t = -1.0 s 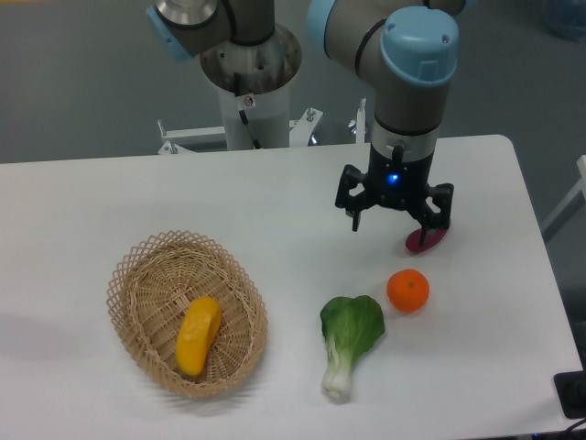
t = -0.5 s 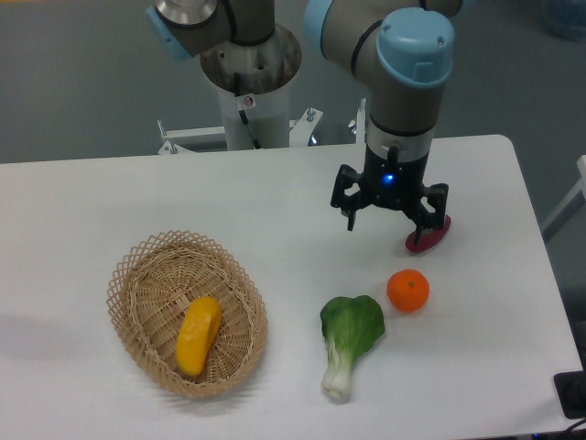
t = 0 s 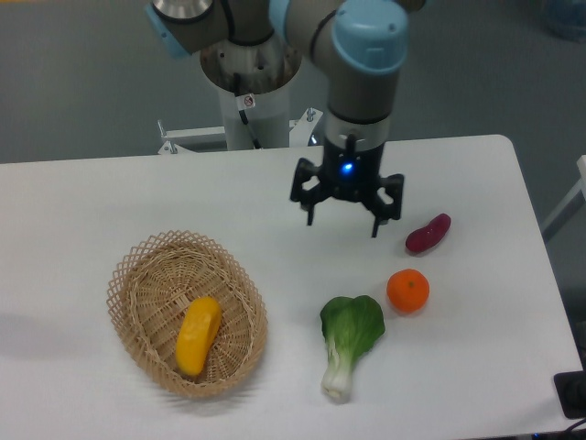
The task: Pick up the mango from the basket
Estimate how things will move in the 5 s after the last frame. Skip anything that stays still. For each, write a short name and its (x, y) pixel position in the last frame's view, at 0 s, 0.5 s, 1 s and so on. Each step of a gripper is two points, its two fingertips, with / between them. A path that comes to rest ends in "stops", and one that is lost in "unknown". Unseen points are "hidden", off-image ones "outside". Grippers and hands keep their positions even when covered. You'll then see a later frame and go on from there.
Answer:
yellow mango: (198, 335) (198, 335) (198, 335) (198, 335) (198, 335) (198, 335) (198, 335) (209, 334) (268, 327) (347, 296) (409, 262)
gripper: (375, 229)/(316, 218) (289, 278)/(231, 271) (234, 322)/(182, 312) (223, 331)/(172, 321) (219, 338)/(170, 327) (215, 341)/(177, 333) (209, 340)/(184, 335) (205, 338)/(186, 334) (277, 332)/(255, 331) (360, 294)/(337, 292) (429, 259)/(406, 255)

